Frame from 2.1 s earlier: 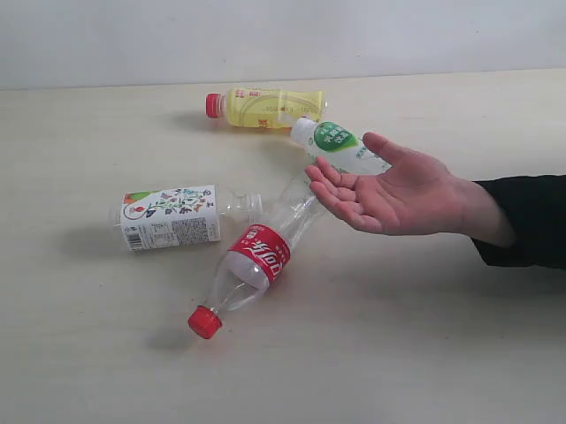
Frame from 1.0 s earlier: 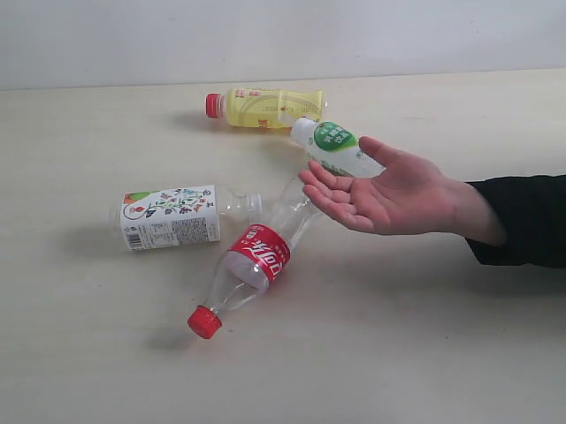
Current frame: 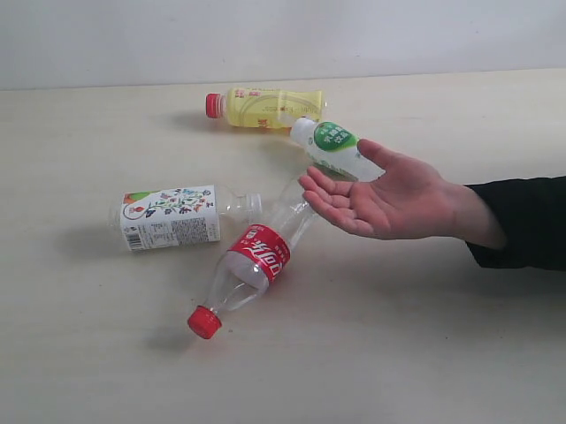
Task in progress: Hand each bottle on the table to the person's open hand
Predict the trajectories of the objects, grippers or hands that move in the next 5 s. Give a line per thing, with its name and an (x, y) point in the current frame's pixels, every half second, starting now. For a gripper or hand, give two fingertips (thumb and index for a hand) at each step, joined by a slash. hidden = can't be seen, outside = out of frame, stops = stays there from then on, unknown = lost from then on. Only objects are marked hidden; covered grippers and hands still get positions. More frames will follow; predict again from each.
clear bottle with floral white label: (181, 216) (181, 216) (181, 216) (181, 216) (181, 216) (181, 216) (177, 202) (186, 140) (321, 126) (370, 165) (379, 169)
robot's left gripper: outside (84, 97)/(84, 97) (170, 120)/(172, 142) (176, 155)/(173, 197) (188, 166)/(184, 212) (188, 172)/(189, 218) (176, 215)/(177, 249) (161, 112)/(181, 147) (324, 131)/(387, 121) (362, 200)/(427, 183) (371, 192)/(437, 173)

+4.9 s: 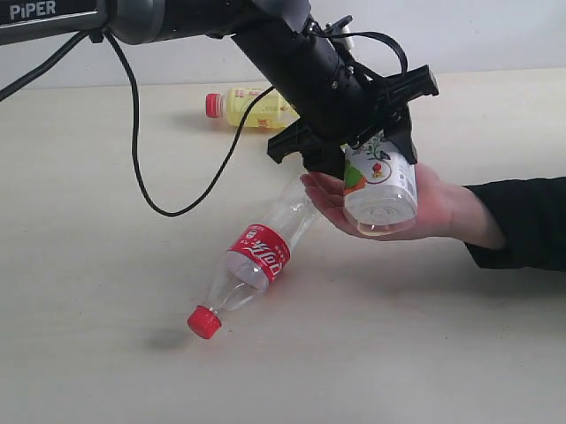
clear cola bottle with red label: (264, 248) (264, 248) (264, 248) (264, 248) (264, 248) (264, 248) (261, 247) (249, 236) (245, 210) (297, 213) (335, 229)
person's hand: (363, 152)/(308, 173) (366, 148)/(311, 166) (380, 146)/(349, 155) outside outside outside (388, 178)/(348, 215) (377, 184)/(323, 231) (370, 194)/(315, 242) stops
robot's left gripper: (371, 195)/(434, 175) (366, 182)/(452, 165) (281, 80)/(356, 79) (225, 93)/(286, 121) (223, 140)/(283, 168) (262, 196)/(318, 234) (261, 212)/(314, 251) (262, 233)/(296, 258) (246, 172)/(282, 199) (281, 162)/(337, 161) (333, 187)/(398, 178)

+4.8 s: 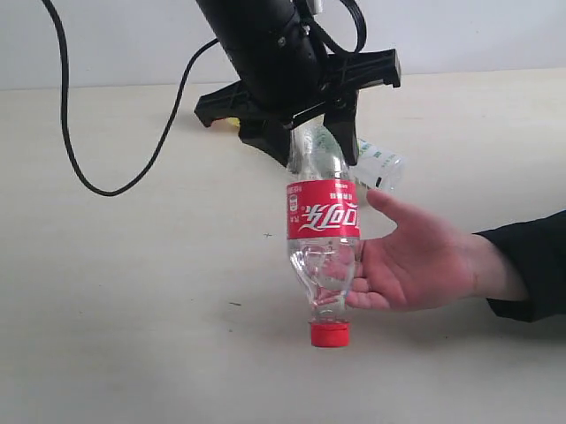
clear cola bottle with red label: (323, 223) (359, 241) (388, 252) (407, 247) (482, 205) hidden hidden hidden hidden hidden hidden
white bottle with green label: (350, 157) (350, 157) (350, 157) (350, 157) (350, 157) (350, 157) (350, 157) (350, 157) (350, 157) (353, 153) (358, 141)
person's hand: (368, 193)/(315, 245) (370, 193)/(321, 233) (373, 192)/(333, 220) (374, 188)/(366, 212) (451, 170)/(438, 180) outside outside outside (333, 205)/(285, 229) (334, 207)/(285, 231) (333, 209)/(284, 235)
robot's left gripper: (305, 180)/(366, 174) (362, 217)/(425, 209) (373, 216)/(433, 208) (354, 203)/(463, 197) (283, 87)/(377, 96) (275, 73)/(312, 142) (320, 88)/(311, 167) (381, 112)/(354, 188) (383, 128)/(353, 199) (381, 149)/(363, 194) (369, 175)/(369, 176)

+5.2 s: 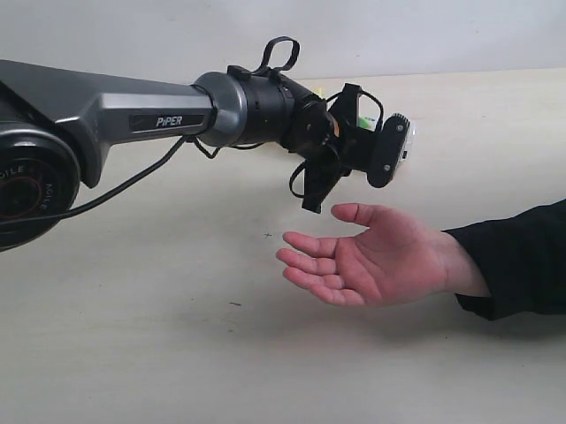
yellow bottle with red cap: (268, 106) hidden (270, 100) (270, 100) (270, 100) (270, 100) (270, 100) (270, 100) (263, 91) (244, 68) (251, 80)
white bottle with green label: (360, 136) (361, 130) (361, 124) (361, 124) (361, 124) (361, 124) (361, 124) (361, 125) (361, 124) (361, 122) (363, 119)
robot's left gripper: (370, 174)/(368, 177) (352, 168)/(336, 205) (226, 99)/(221, 136) (270, 71)/(268, 125) (281, 75)/(280, 137) (288, 71)/(288, 133) (290, 86)/(289, 129) (290, 87)/(289, 126) (282, 83)/(285, 120) (236, 28)/(250, 68) (238, 37)/(254, 79)

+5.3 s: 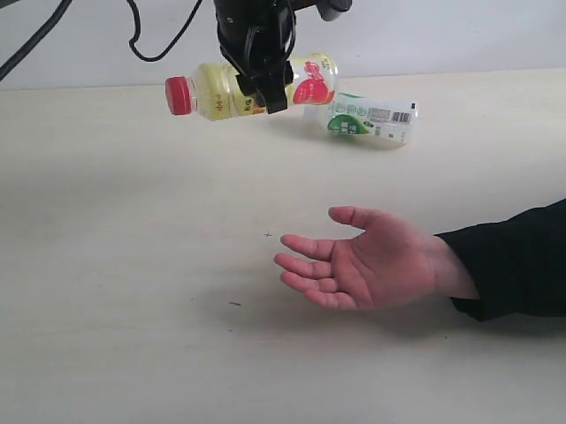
yellow bottle with red cap: (256, 87) (300, 106) (335, 191) (356, 244) (364, 255) hidden hidden hidden hidden hidden hidden
white bottle with green label: (363, 117) (364, 114) (366, 109) (367, 103) (368, 100) stops
person's hand: (329, 212)/(281, 239) (329, 210)/(281, 235) (329, 210)/(277, 234) (339, 209)/(291, 224) (357, 204)/(314, 217) outside outside outside outside outside outside
robot's left gripper: (262, 61)/(276, 106) (300, 85)/(322, 128) (331, 199)/(368, 247) (346, 241)/(408, 257) (310, 219)/(408, 253) (312, 114)/(353, 211) (234, 80)/(262, 169) (149, 167)/(223, 201) outside/(10, 218) outside outside

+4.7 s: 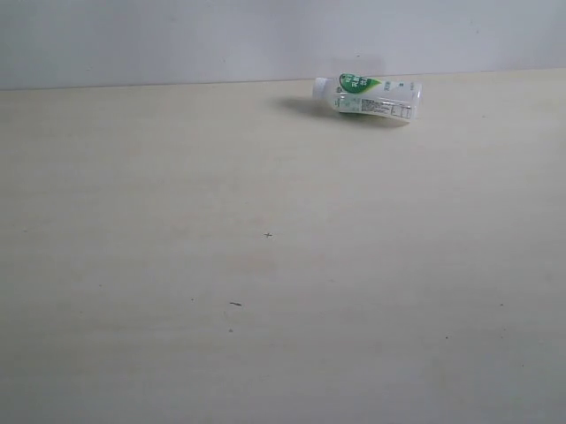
white bottle with green label: (368, 98) (368, 98) (368, 98) (368, 98) (368, 98) (368, 98) (373, 83) (377, 68) (389, 53) (402, 37) (414, 23)
robot's right gripper: outside outside (388, 25)/outside (378, 105)/(402, 66) (372, 108)/(391, 66) (372, 124)/(386, 82) (379, 116)/(389, 84) (380, 111)/(392, 79) (390, 79)/(417, 52) (383, 48)/(420, 29) (392, 30)/(436, 18)

